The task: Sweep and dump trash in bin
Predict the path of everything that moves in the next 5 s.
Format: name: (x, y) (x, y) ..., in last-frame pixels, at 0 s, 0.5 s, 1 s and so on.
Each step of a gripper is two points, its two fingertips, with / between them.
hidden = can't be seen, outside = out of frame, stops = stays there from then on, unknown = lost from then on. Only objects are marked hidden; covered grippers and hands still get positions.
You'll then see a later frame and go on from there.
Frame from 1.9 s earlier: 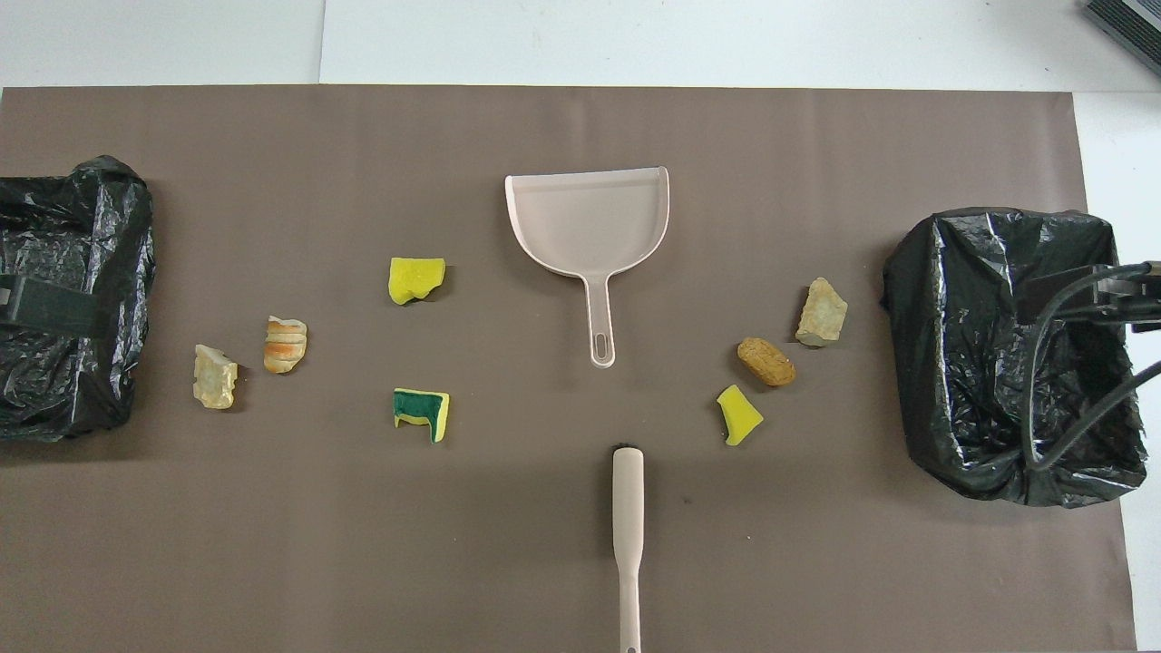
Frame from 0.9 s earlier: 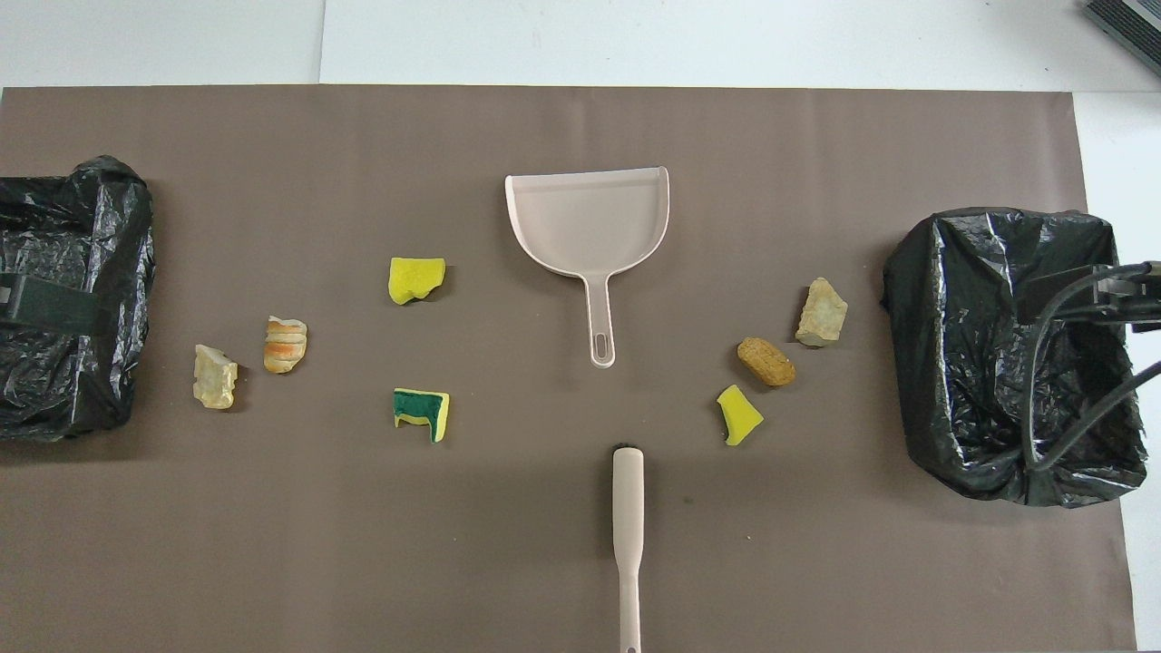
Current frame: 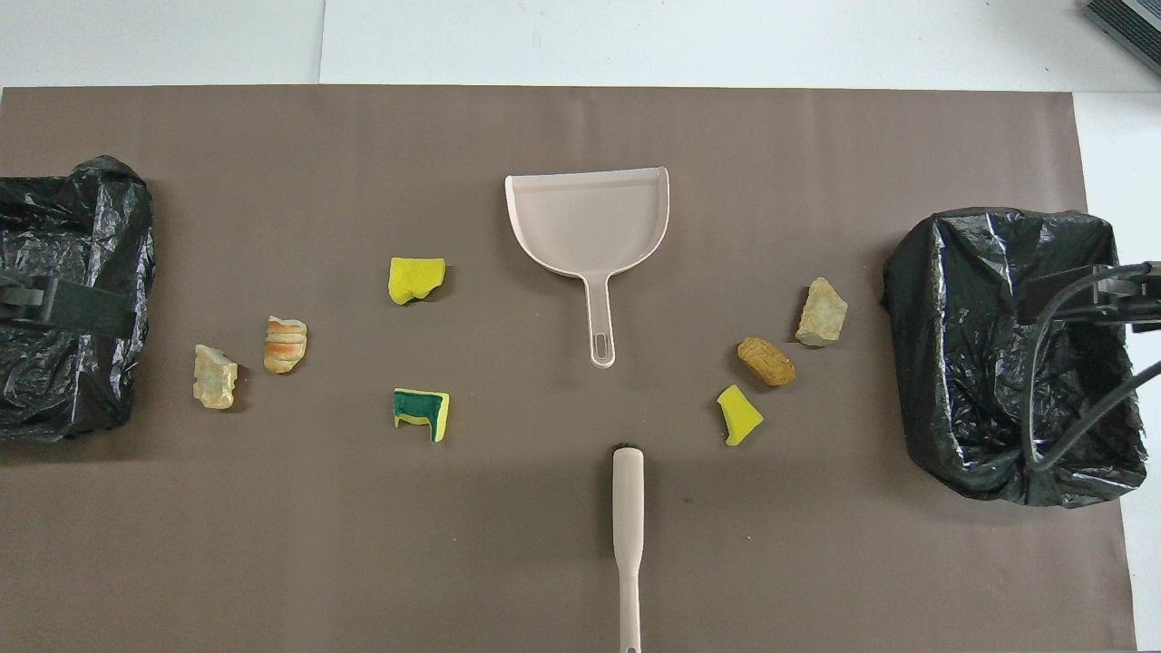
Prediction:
beige hand brush: (628, 546) (628, 546) (628, 546) (628, 546) (628, 546) (628, 546) (628, 542) (566, 506) (485, 478) (385, 424) (324, 349)
green and yellow sponge piece: (421, 412) hidden hidden (421, 412) (421, 412) (421, 412) (421, 412) (421, 412) (421, 412) hidden (350, 328)
robot's left gripper: (265, 349)/(156, 339) (494, 451)/(401, 440) (602, 534)/(519, 522) (657, 595)/(583, 581) (664, 627)/(604, 618) (654, 612)/(606, 605) (634, 587)/(616, 585) (566, 545)/(547, 546) (479, 514)/(460, 514) (388, 459)/(369, 458) (332, 390)/(310, 390)
robot's right gripper: (1133, 317)/(1026, 310) (1133, 317)/(1026, 310) (1133, 317)/(1026, 310) (1133, 317)/(1026, 310) (1133, 333)/(1026, 327) (1111, 343)/(1006, 340) (951, 286)/(862, 291) (840, 281)/(762, 280) (745, 294)/(672, 291) (696, 313)/(625, 311) (641, 339)/(574, 345)

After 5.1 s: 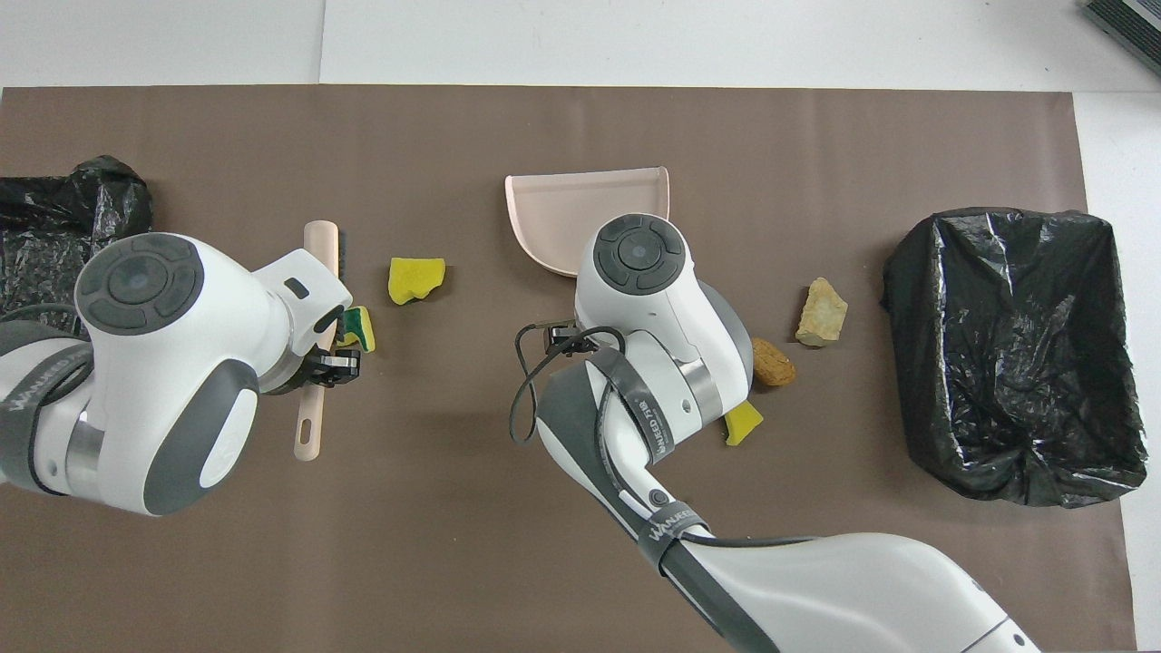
beige dustpan: (590, 234) (590, 234) (589, 232) (589, 239) (598, 305) (583, 389) (574, 394) (538, 385) stops
beige hand brush: (316, 336) (348, 294) (398, 284) (435, 288) (387, 370) (306, 392) (271, 389) (155, 388) (237, 399) (331, 397) (414, 408)
yellow sponge chunk: (415, 278) (415, 278) hidden hidden hidden (388, 336) (388, 336) (388, 336) (408, 337) (443, 338) (500, 355)
green and yellow sponge piece: (350, 328) hidden hidden (350, 330) hidden (330, 341) (330, 341) (330, 341) (361, 327) (416, 302) (451, 290)
orange-striped bread piece: hidden (285, 343) hidden hidden hidden hidden hidden (278, 341) (317, 336) (388, 326) (465, 334)
pale rough bread chunk: hidden hidden hidden (214, 377) hidden hidden hidden (217, 377) hidden hidden (490, 386)
robot's left gripper: (329, 380)/(307, 380) (397, 308)/(378, 312) (463, 286)/(449, 295) (451, 365)/(435, 375) (418, 399)/(399, 408) (310, 422)/(287, 428) (178, 409)/(155, 412) (185, 441)/(164, 444) (265, 425)/(244, 427) (351, 426)/(332, 425) (465, 466)/(447, 462)
robot's right gripper: (637, 341)/(571, 347) (626, 336)/(573, 343) (613, 336)/(590, 339) (669, 317)/(646, 327) (709, 383)/(694, 405) (714, 418)/(708, 443) (680, 422)/(674, 447) (659, 410)/(654, 433) stops

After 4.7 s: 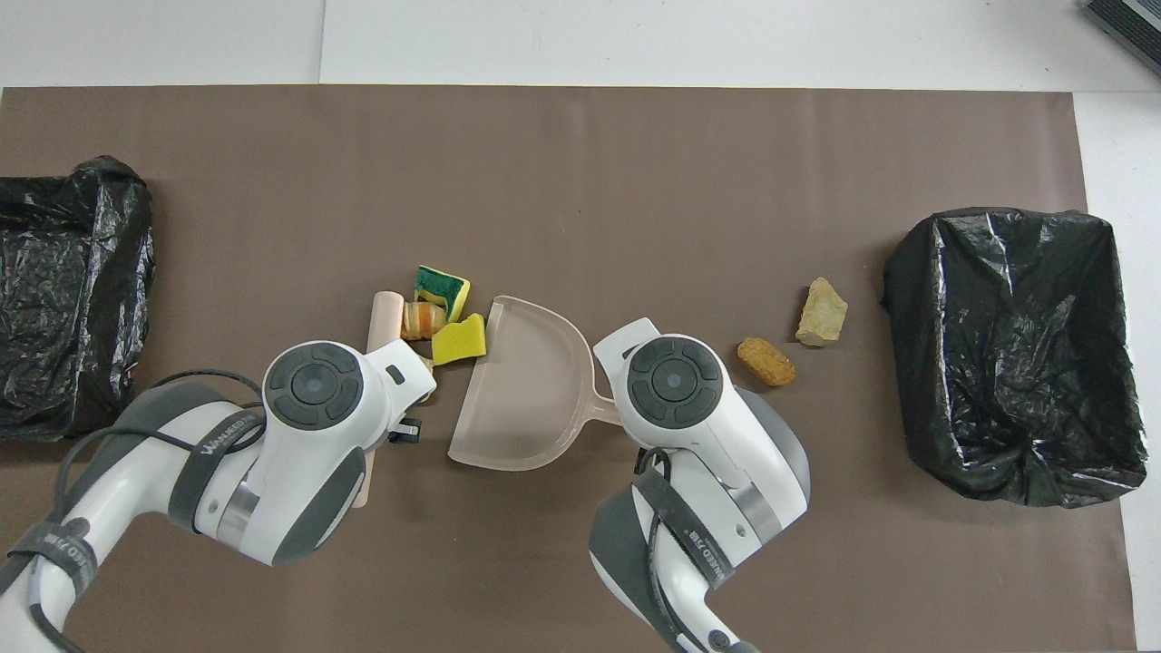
beige dustpan: (533, 386) (533, 386) (533, 386) (533, 386) (533, 386) (533, 386) (533, 386) (533, 386) (533, 386) (558, 370) (600, 339)
beige hand brush: (374, 395) (448, 419) (466, 396) (418, 335) (377, 287) (388, 323) (415, 375) (434, 408) (407, 388) (386, 396) (403, 433)
yellow sponge chunk: (459, 339) (535, 368) (559, 384) (559, 385) (559, 385) (559, 385) (558, 389) (553, 416) (551, 423) (575, 407) (614, 379)
green and yellow sponge piece: (441, 290) (459, 290) (459, 290) (459, 290) (459, 290) (464, 295) (493, 332) (519, 358) (521, 355) (547, 332) (590, 296)
orange-striped bread piece: (421, 321) (502, 345) (522, 341) (522, 341) (522, 341) (523, 341) (529, 347) (551, 377) (557, 383) (582, 365) (624, 335)
pale rough bread chunk: hidden (490, 386) (510, 412) (508, 412) (506, 412) (506, 412) (505, 412) (500, 424) (499, 428) (521, 409) (557, 376)
robot's left gripper: (409, 441)/(390, 438) (482, 473)/(463, 470) (454, 418)/(435, 414) (383, 341)/(365, 334) (361, 336)/(345, 326) (390, 386)/(375, 376) (420, 446)/(404, 435) (449, 469)/(431, 460) (406, 429)/(387, 423) (372, 435)/(350, 432) (467, 516)/(446, 516)
robot's right gripper: (659, 410)/(653, 434) (659, 410)/(654, 434) (659, 410)/(654, 434) (659, 411)/(654, 434) (659, 411)/(654, 434) (659, 411)/(654, 434) (659, 411)/(654, 434) (659, 411)/(654, 434) (659, 411)/(654, 434) (686, 403)/(679, 427) (770, 366)/(758, 391)

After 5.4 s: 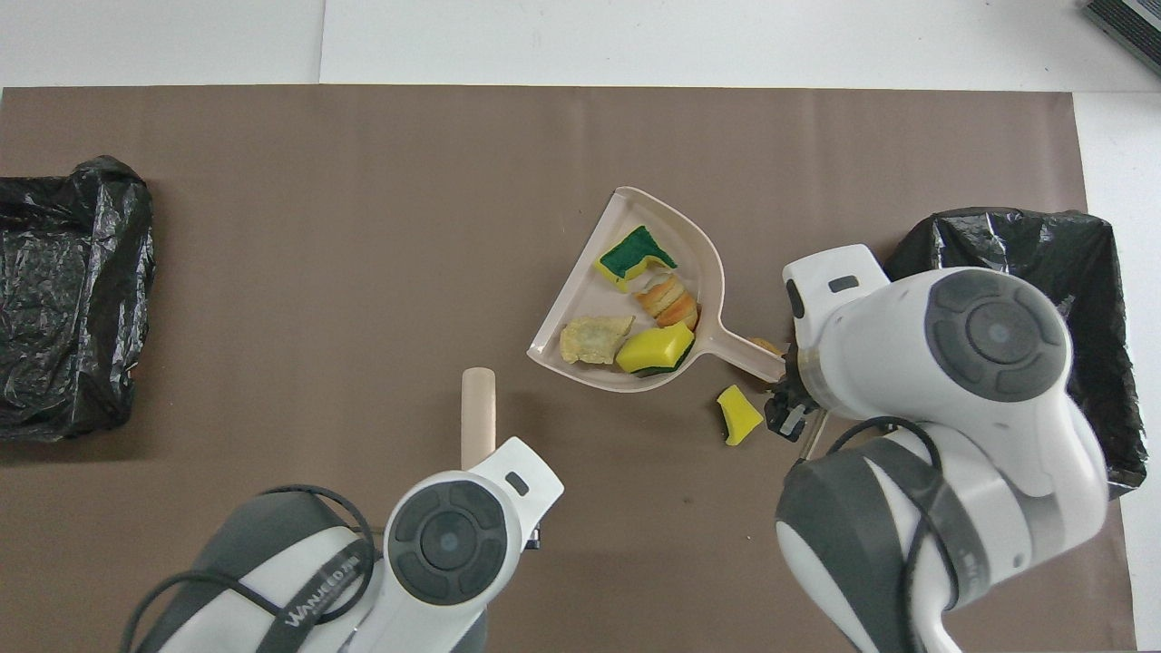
beige dustpan: (646, 303) (927, 252) (1080, 304) (1137, 330) (1145, 345) (1145, 342) (1145, 329) (1146, 307) (1123, 283) (1055, 245) (912, 234)
beige hand brush: (477, 484) (544, 567) stops
yellow sponge chunk: (655, 348) (923, 302) (1100, 360) hidden hidden (1041, 325) stops
green and yellow sponge piece: (635, 256) (917, 206) (1077, 263) (1143, 303) (1076, 336) hidden (1127, 391) (1055, 390) (1032, 377) stops
orange-striped bread piece: (668, 301) (936, 256) (1108, 308) hidden (1116, 363) (1065, 371) (1082, 370) stops
pale rough bread chunk: (593, 339) (863, 275) (1032, 343) (1121, 388) (1127, 411) (1110, 413) (1088, 423) stops
robot's left gripper: (551, 590)/(531, 591) (561, 622)/(542, 624) (569, 608)/(533, 611) (549, 507)/(468, 503) (465, 407)/(368, 401) (373, 375)/(269, 368) (193, 341)/(82, 333) (151, 342)/(38, 333) (112, 342)/outside stops
robot's right gripper: (885, 339)/(869, 364) (1063, 344)/(1047, 365) outside outside outside outside outside outside outside outside (890, 358)/(861, 369)

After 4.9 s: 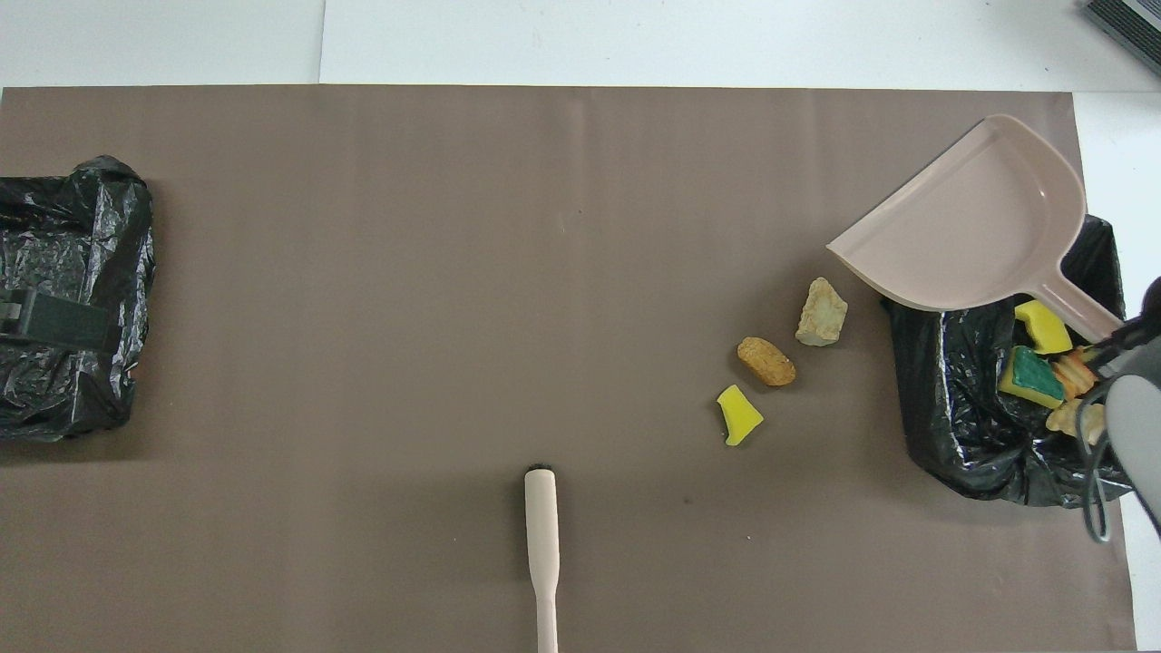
beige dustpan: (985, 230) (701, 245) (628, 264) (564, 260) (529, 256) stops
robot's left gripper: (107, 344)/outside (107, 344)/outside (107, 344)/outside (107, 344)/outside (107, 344)/outside (107, 353)/outside (199, 310)/(92, 299) (441, 284)/(357, 279) (548, 307)/(479, 301) (565, 326)/(499, 320) (562, 328)/(499, 324)
robot's right gripper: (980, 351)/(951, 365) (706, 370)/(679, 374) (546, 387)/(521, 388) (539, 369)/(515, 369) (554, 362)/(519, 364) (594, 361)/(522, 366) (638, 455)/(554, 470) (612, 609)/(532, 625) (594, 648)/outside outside (583, 649)/(522, 651)

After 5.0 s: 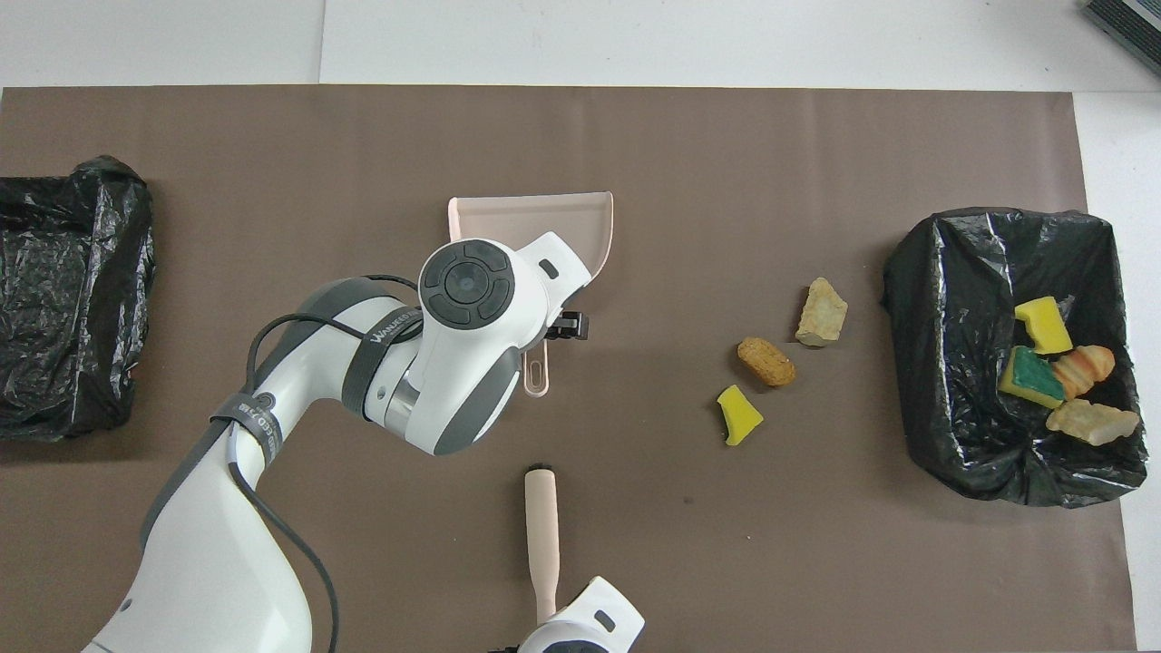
beige dustpan: (532, 258) (532, 258) (525, 250) (517, 245) (503, 257) (508, 280) (557, 373) (563, 417) (564, 442) stops
beige hand brush: (542, 562) (546, 564) (597, 550) (649, 532) (714, 496) (813, 410) (848, 351) (837, 368) (855, 378) (814, 414) (747, 446)
beige angular chunk: (822, 314) (822, 314) (822, 314) (822, 314) (822, 314) (822, 314) (822, 318) (801, 331) (763, 357) (738, 375) (688, 401)
brown oval nugget: (766, 361) (766, 361) (766, 361) (766, 361) (766, 361) (766, 361) (766, 361) (754, 369) (725, 389) (705, 410) (660, 441)
small yellow sponge wedge: (738, 415) (738, 415) (738, 415) (738, 415) (738, 415) (738, 415) (738, 415) (735, 420) (727, 430) (718, 448) (705, 464)
robot's left gripper: (562, 328)/(499, 324) (556, 334)/(504, 330) (541, 332)/(518, 330) (480, 324)/(459, 314) (428, 330)/(413, 311) (445, 357)/(434, 335) (478, 438)/(471, 414) (474, 480)/(467, 456) stops
robot's right gripper: (583, 649)/(522, 651) (561, 647)/(541, 649) (571, 644)/(551, 646) (677, 630)/(655, 632) (816, 520)/(794, 524) (903, 410)/(882, 416) (877, 415)/(857, 420) (805, 469)/(787, 473) (900, 441)/(880, 447) (859, 469)/(841, 478) (789, 511)/(772, 518)

